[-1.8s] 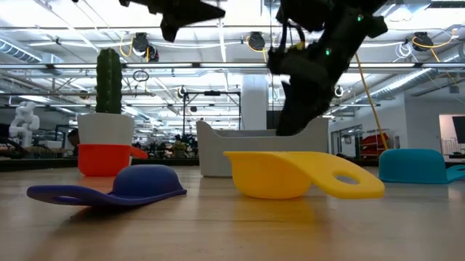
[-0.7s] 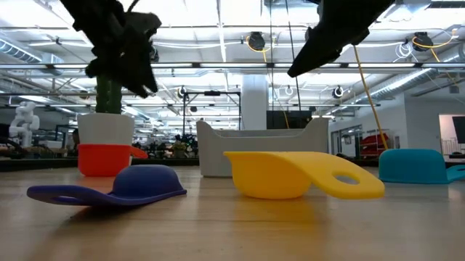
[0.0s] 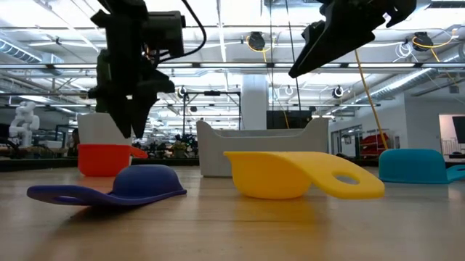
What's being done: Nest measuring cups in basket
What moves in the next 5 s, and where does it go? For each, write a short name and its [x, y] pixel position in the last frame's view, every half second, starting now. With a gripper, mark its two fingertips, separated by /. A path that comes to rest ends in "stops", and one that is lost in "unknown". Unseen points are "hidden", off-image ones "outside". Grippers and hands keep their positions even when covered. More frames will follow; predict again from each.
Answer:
red measuring cup: [108, 159] [102, 158] [97, 157] [87, 150] [85, 142] [96, 139] [111, 137] [126, 136] [128, 139] [85, 154] [70, 159]
robot's left gripper: [128, 137]/[139, 138] [122, 147]/[143, 149] [119, 164]/[137, 169] [122, 165]/[128, 166] [126, 144]/[126, 144] [161, 98]/[161, 98] [147, 101]/[147, 101] [150, 110]/[150, 110] [148, 109]/[148, 111] [140, 113]/[141, 119] [105, 121]/[104, 128]
robot's right gripper: [302, 71]/[293, 74] [300, 72]/[291, 75] [300, 73]/[292, 75] [295, 67]/[288, 71] [291, 72]/[282, 76] [267, 33]/[262, 44] [259, 34]/[256, 45] [259, 41]/[256, 51] stops

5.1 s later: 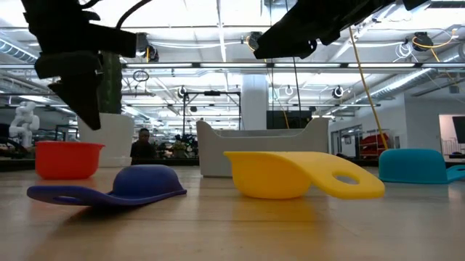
red measuring cup: [69, 159] [69, 159] [77, 159] [99, 127] [116, 78] hidden hidden hidden hidden hidden [257, 59]
robot's left gripper: [98, 123]/[98, 129] [88, 136]/[93, 138] [95, 152]/[97, 155] [82, 138]/[81, 139] outside outside outside outside outside outside outside
robot's right gripper: [261, 46]/[258, 55] [262, 44]/[258, 54] [262, 44]/[258, 54] [263, 43]/[259, 53] outside outside outside outside outside outside [292, 14]/[292, 14]

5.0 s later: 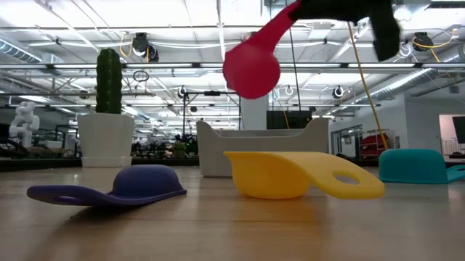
red measuring cup: [257, 59] [256, 99] [252, 98] [251, 102] [252, 110] [254, 118] [255, 122] [256, 124] [256, 125] stops
robot's left gripper: outside [194, 21]/[192, 12] [187, 51]/[186, 47] [192, 49]/[192, 45] [193, 47]/[193, 43] [193, 48]/[193, 43] [193, 48]/[193, 43] [194, 46]/[195, 41] stops
robot's right gripper: [292, 14]/[292, 14] [283, 60]/[283, 60] [283, 64]/[283, 64] [280, 76]/[280, 76] [278, 83]/[278, 81] [281, 93]/[280, 88] [284, 103]/[283, 97] [290, 114]/[290, 109] [291, 115]/[292, 110] [291, 116]/[292, 110] [304, 115]/[304, 110]

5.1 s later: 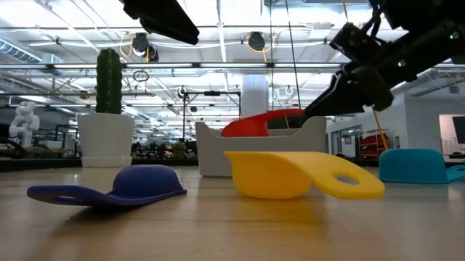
red measuring cup: [256, 129] [257, 144] stops
robot's left gripper: [197, 42]/[198, 36] [200, 38]/[201, 32] [208, 26]/[209, 20] [208, 27]/[208, 20] [208, 27]/[208, 20] [208, 26]/[208, 20] [208, 26]/[208, 20] [217, 1]/outside outside outside outside
robot's right gripper: [306, 112]/[305, 108] [309, 95]/[309, 94] [298, 85]/[301, 94] [284, 128]/[289, 129] [286, 139]/[289, 138] [287, 142]/[288, 142] [287, 142]/[288, 141] [302, 92]/[302, 98] [391, 94]/[390, 98] [440, 128]/[434, 123] [461, 166]/[455, 156]

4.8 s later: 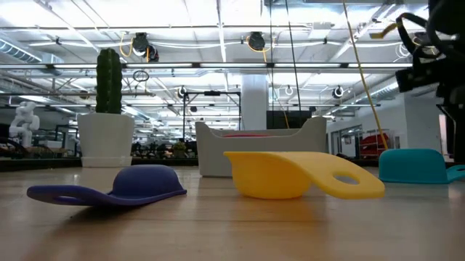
teal measuring cup: [421, 167] [398, 167] [386, 167] [386, 167] [386, 167] [386, 167] [386, 167] [381, 165] [382, 157] [393, 121] [400, 90]
robot's right gripper: [454, 153]/[448, 144] outside/[464, 168] [458, 164]/[460, 162] [444, 158]/[442, 155] outside/[430, 135] [463, 167]/[426, 147] [455, 180]/[433, 166] [438, 170]/[436, 169] [431, 144]/[431, 144] [449, 100]/[449, 100] outside

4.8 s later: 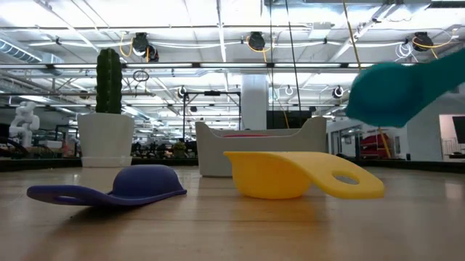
teal measuring cup: [400, 90] hidden hidden [262, 29] [256, 99] [250, 112] [248, 121] [251, 131] [251, 141] stops
robot's left gripper: outside outside outside outside [203, 6]/outside [204, 3]/outside outside outside outside outside outside
robot's right gripper: outside outside outside outside [292, 73]/[292, 73] [284, 87]/[284, 87] [281, 96]/[282, 98] [283, 107]/[284, 114] [282, 107]/[284, 114] [270, 104]/[272, 107] [270, 108]/[277, 111]

